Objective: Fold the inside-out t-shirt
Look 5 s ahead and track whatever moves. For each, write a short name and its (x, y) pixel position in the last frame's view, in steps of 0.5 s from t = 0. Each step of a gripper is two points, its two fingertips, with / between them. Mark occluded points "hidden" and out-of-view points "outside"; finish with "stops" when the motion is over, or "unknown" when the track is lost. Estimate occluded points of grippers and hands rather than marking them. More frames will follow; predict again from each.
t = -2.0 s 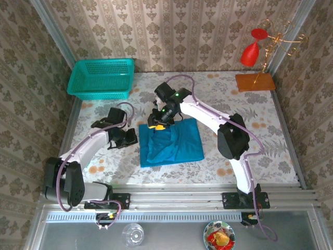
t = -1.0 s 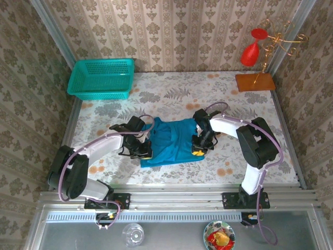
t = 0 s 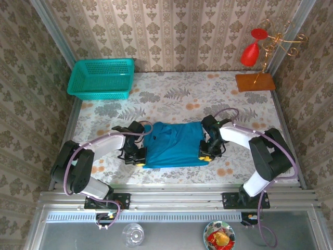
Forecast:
robot's left gripper: (142, 164)/(143, 164) (141, 136)/(148, 135) (151, 124)/(159, 123) (157, 125)/(159, 124) (153, 122)/(153, 122) (143, 127)/(143, 126) (138, 123)/(143, 122) (144, 151)/(150, 151) (146, 158)/(146, 158) (143, 164)/(143, 164) (141, 152)/(145, 152)
robot's right gripper: (202, 159)/(205, 160) (204, 135)/(209, 136) (202, 131)/(209, 133) (199, 127)/(205, 130) (202, 127)/(203, 127) (203, 127)/(203, 127) (203, 124)/(207, 125) (197, 152)/(202, 152) (202, 157)/(205, 157) (205, 158)/(206, 158) (202, 154)/(206, 154)

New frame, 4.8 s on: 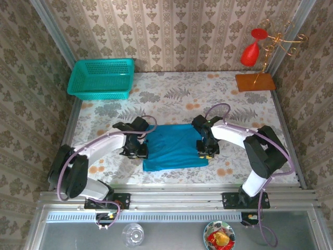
teal t-shirt: (174, 147) (174, 147) (174, 146) (173, 151) (170, 149) (166, 146) stops
robot's left gripper: (139, 158)/(145, 158) (150, 162)/(151, 162) (146, 161)/(146, 160) (147, 144)/(147, 144) (154, 121)/(156, 121) (154, 119)/(156, 119) (152, 146)/(154, 146) (152, 157)/(152, 157) (149, 154)/(150, 154) (145, 149)/(148, 149) (144, 151)/(147, 150)
robot's right gripper: (203, 157)/(207, 157) (193, 143)/(198, 143) (194, 131)/(197, 132) (200, 156)/(203, 157) (175, 167)/(179, 168) (180, 155)/(184, 156) (191, 169)/(195, 170) (183, 166)/(186, 166) (184, 148)/(187, 149) (188, 124)/(193, 125) (187, 122)/(192, 123)

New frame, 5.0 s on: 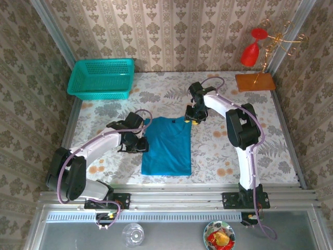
robot's left gripper: (144, 151)/(147, 150) (143, 153)/(146, 152) (143, 153)/(146, 153) (143, 153)/(145, 153) (143, 153)/(146, 152) (142, 154)/(145, 153) (140, 153)/(142, 153) (139, 153)/(142, 153) (135, 140)/(140, 139) (142, 120)/(148, 118) (144, 121)/(149, 120)
robot's right gripper: (187, 122)/(192, 123) (184, 121)/(185, 121) (187, 120)/(187, 120) (185, 119)/(189, 121) (188, 118)/(193, 120) (185, 121)/(191, 122) (186, 123)/(192, 123) (185, 123)/(190, 124) stops

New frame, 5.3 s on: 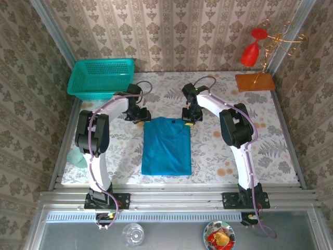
teal t-shirt: (167, 147) (167, 147) (166, 147) (166, 147) (166, 147) (166, 147) (166, 147) (168, 147) (173, 106) (174, 104) (170, 134)
robot's left gripper: (143, 122)/(149, 121) (148, 124)/(149, 123) (153, 117)/(153, 117) (150, 120)/(152, 119) (147, 117)/(153, 116) (148, 120)/(155, 120) (151, 121)/(154, 121) (152, 120)/(153, 120) (152, 87)/(152, 87) (151, 83)/(152, 83) (149, 127)/(150, 127)
robot's right gripper: (188, 125)/(188, 125) (188, 125)/(189, 125) (189, 126)/(190, 126) (190, 127)/(191, 127) (191, 127)/(191, 127) (191, 127)/(191, 127) (191, 127)/(191, 127) (193, 124)/(193, 124) (197, 88)/(197, 89) (202, 83)/(203, 83) (194, 132)/(195, 132)

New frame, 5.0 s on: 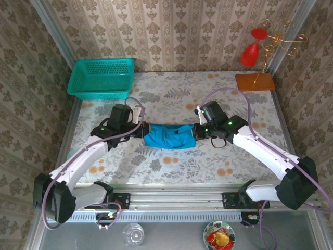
robot's left gripper: (149, 128)/(149, 128) (144, 126)/(145, 126) (151, 122)/(151, 122) (150, 123)/(151, 123) (143, 114)/(148, 113) (151, 133)/(154, 134) (149, 135)/(152, 135) (158, 122)/(158, 122) (163, 123)/(163, 123) (157, 118)/(158, 118) (153, 140)/(153, 140)
robot's right gripper: (194, 132)/(194, 132) (187, 126)/(188, 126) (192, 132)/(193, 132) (192, 131)/(193, 131) (193, 128)/(199, 128) (171, 139)/(176, 141) (173, 139)/(178, 141) (170, 136)/(174, 138) (168, 140)/(170, 141) (179, 126)/(182, 128) (185, 123)/(187, 125)

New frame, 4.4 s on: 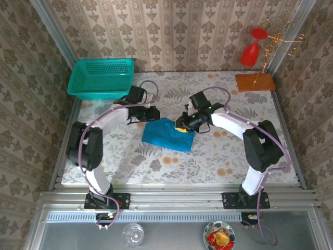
teal t-shirt: (169, 135) (168, 134) (168, 134) (168, 134) (168, 134) (169, 134) (188, 127) (226, 116) (245, 107) (253, 105) (257, 105)
robot's left gripper: (158, 118)/(160, 117) (153, 140)/(153, 140) (150, 136)/(151, 135) (150, 134)/(152, 134) (150, 135)/(152, 134) (151, 136)/(152, 136) (149, 137)/(151, 136) (145, 140)/(147, 139) (142, 141)/(145, 141) (139, 140)/(142, 139) (125, 135)/(139, 132)
robot's right gripper: (176, 128)/(179, 129) (185, 124)/(187, 125) (190, 127)/(195, 130) (187, 135)/(194, 139) (187, 135)/(192, 139) (188, 134)/(191, 136) (208, 124)/(209, 124) (246, 108)/(247, 108) (263, 96)/(263, 96) (271, 98)/(276, 98) (263, 96)/(276, 98)

